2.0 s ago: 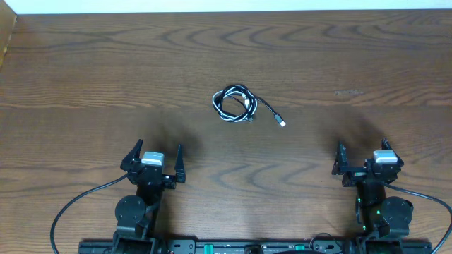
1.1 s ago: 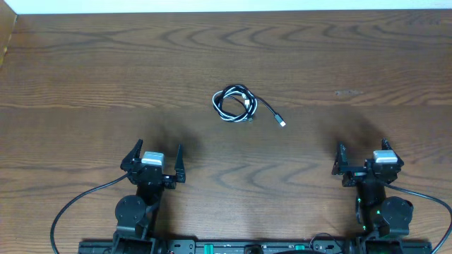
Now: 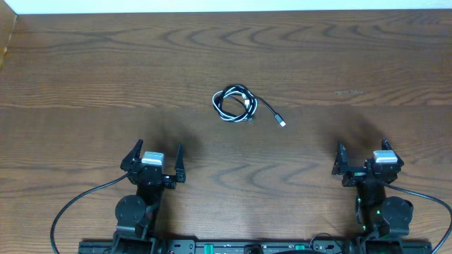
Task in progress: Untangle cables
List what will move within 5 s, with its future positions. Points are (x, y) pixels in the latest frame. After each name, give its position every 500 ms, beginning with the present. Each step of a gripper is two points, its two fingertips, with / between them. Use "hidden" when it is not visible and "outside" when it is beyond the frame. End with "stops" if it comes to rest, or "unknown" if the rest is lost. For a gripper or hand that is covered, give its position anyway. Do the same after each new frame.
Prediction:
black cable: (240, 104) (240, 104) (240, 104) (240, 104) (240, 104) (240, 104) (240, 104) (240, 104) (242, 104) (252, 105) (253, 100)
white cable: (235, 104) (235, 104) (235, 104) (235, 104) (235, 104) (235, 104) (235, 104) (235, 104) (237, 105) (247, 105) (247, 95)
robot's left gripper: (144, 141)/(181, 147) (144, 141)/(181, 147) (143, 141)/(180, 146) (138, 140)/(176, 143) (136, 117)/(176, 122) (169, 69)/(204, 75) (201, 91)/(221, 90) (210, 97)/(218, 96) (209, 99)/(216, 99) (225, 103)/(226, 103) (241, 71)/(242, 71)
robot's right gripper: (339, 142)/(380, 139) (339, 142)/(380, 139) (339, 142)/(379, 139) (331, 144)/(370, 139) (328, 131)/(366, 122) (320, 102)/(354, 94) (312, 98)/(336, 91) (311, 100)/(332, 95) (311, 101)/(332, 96) (309, 102)/(330, 98) (294, 82)/(310, 82)

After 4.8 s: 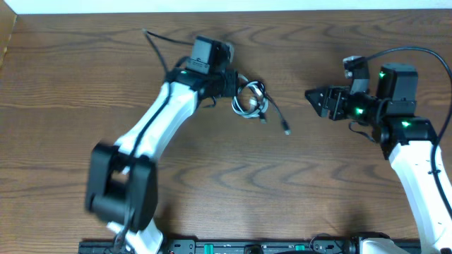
black cable: (257, 101) (246, 99) (242, 99) (255, 102) (251, 106) (237, 119) (226, 124) stops
white cable: (249, 98) (243, 91) (241, 87) (248, 86) (244, 87) (233, 108) (222, 118) (225, 120) (228, 121) stops
robot's left gripper: (236, 82)/(237, 82) (247, 70)/(248, 70) (254, 63)/(255, 63) (257, 60)/(258, 60) (231, 37)/(232, 37) (236, 69)/(238, 69) (218, 72)/(219, 72) (200, 85)/(223, 84) (219, 107)/(238, 105) (193, 126)/(209, 120) (203, 121)/(212, 119)
robot's right gripper: (304, 92)/(322, 90) (278, 82)/(292, 84) (261, 79)/(274, 81) (244, 102)/(254, 107) (250, 107)/(260, 112) (254, 118)/(267, 124) (259, 109)/(274, 113) (263, 111)/(279, 114) (278, 110)/(295, 114) (279, 112)/(295, 116) (279, 114)/(296, 118)

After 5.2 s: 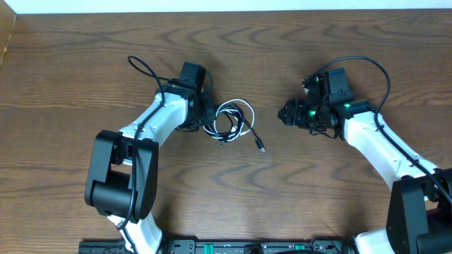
black cable: (228, 123) (234, 120) (237, 106) (239, 93) (244, 88) (250, 89) (257, 89) (258, 86) (244, 118) (235, 123) (226, 124)
white cable: (230, 120) (235, 117) (239, 109) (241, 99) (248, 98) (256, 101) (269, 112) (283, 117) (268, 128) (258, 126) (258, 126)
robot's left gripper: (202, 120)/(209, 119) (211, 118)/(212, 118) (216, 90)/(217, 89) (220, 84)/(221, 84) (237, 73)/(238, 72) (243, 58)/(244, 58) (234, 45)/(234, 45) (226, 31)/(226, 30) (214, 86)/(215, 85) (180, 104)/(193, 97) (219, 104)/(233, 106)
robot's right gripper: (279, 114)/(296, 118) (278, 114)/(295, 118) (249, 105)/(262, 103) (246, 101)/(257, 102) (258, 101)/(269, 104) (265, 105)/(276, 108) (280, 117)/(291, 120) (302, 119)/(314, 122) (300, 124)/(314, 126) (266, 114)/(277, 116) (284, 108)/(296, 113)

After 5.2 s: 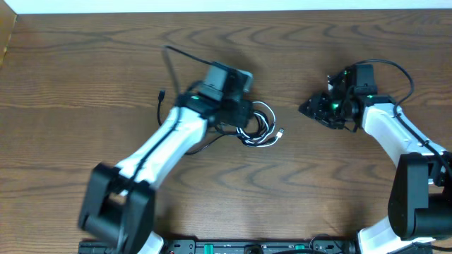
black cable: (222, 125) (222, 125) (222, 125) (224, 124) (227, 123) (230, 126) (231, 125) (238, 123) (251, 119) (260, 117) (257, 123)
white cable: (258, 126) (258, 126) (258, 126) (260, 125) (266, 123) (265, 131) (264, 129) (268, 123) (278, 112) (285, 106) (284, 116)
robot's left gripper: (242, 110)/(255, 115) (264, 127)/(276, 133) (266, 128)/(275, 134) (269, 133)/(270, 134) (273, 119)/(274, 120) (274, 120)/(275, 121) (275, 119)/(276, 119) (271, 106)/(272, 106) (246, 132)/(247, 132) (224, 134)/(235, 138) (250, 102)/(266, 107)
robot's right gripper: (300, 109)/(312, 115) (299, 113)/(312, 119) (299, 114)/(312, 119) (299, 115)/(312, 121) (300, 115)/(313, 121) (284, 108)/(295, 113) (271, 103)/(280, 109) (265, 118)/(265, 118) (283, 95)/(283, 95) (288, 91)/(288, 91) (287, 102)/(287, 102)

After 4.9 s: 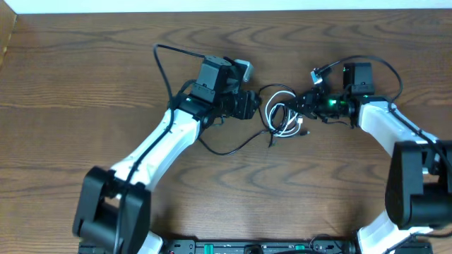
black cable: (257, 123) (257, 122) (257, 121) (253, 116) (236, 99) (236, 118) (233, 126) (233, 127) (241, 128) (247, 132) (253, 137)
white cable: (283, 116) (286, 115) (288, 117) (280, 108) (245, 73) (245, 87) (240, 88) (240, 90) (255, 86) (264, 91) (271, 98)
robot's left gripper: (244, 96)/(261, 101) (261, 100)/(274, 104) (266, 103)/(275, 104) (266, 104)/(267, 104) (242, 56)/(244, 56) (243, 54)/(244, 54) (243, 58)/(244, 58) (243, 58)/(244, 58) (246, 57)/(247, 58) (206, 63)/(212, 62) (214, 80)/(240, 79)
robot's right gripper: (286, 104)/(286, 104) (287, 104)/(287, 104) (284, 106)/(284, 106) (286, 110)/(286, 111) (305, 114)/(311, 117) (285, 90)/(296, 91) (257, 79)/(262, 78) (246, 93)/(250, 93) (265, 104)/(265, 104) (309, 108)/(309, 108) (283, 83)/(283, 83)

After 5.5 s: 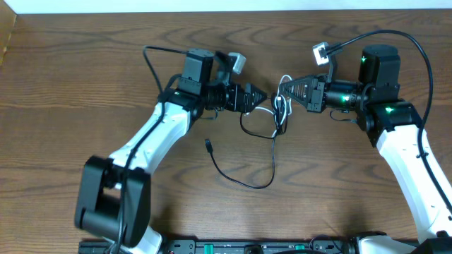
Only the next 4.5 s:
black cable: (258, 142) (262, 141) (265, 139) (264, 134) (263, 126) (264, 125) (264, 125) (263, 126) (260, 131) (257, 133)
white cable: (278, 106) (285, 106) (290, 105) (288, 104) (284, 106) (283, 104) (283, 105) (282, 109) (279, 114) (276, 116)
robot's left gripper: (246, 91)/(266, 97) (263, 99)/(279, 108) (286, 105)/(303, 114) (274, 100)/(293, 101) (237, 97)/(255, 97) (232, 90)/(247, 90) (208, 88)/(225, 87) (208, 89)/(225, 88) (213, 91)/(232, 90) (248, 102)/(269, 105)
robot's right gripper: (280, 87)/(280, 87) (280, 90)/(280, 90) (280, 91)/(280, 91) (281, 90)/(281, 90) (352, 91)/(352, 91) (304, 81)/(315, 85) (266, 86)/(273, 88) (262, 103)/(262, 103) (257, 100)/(257, 100) (298, 91)/(308, 95)

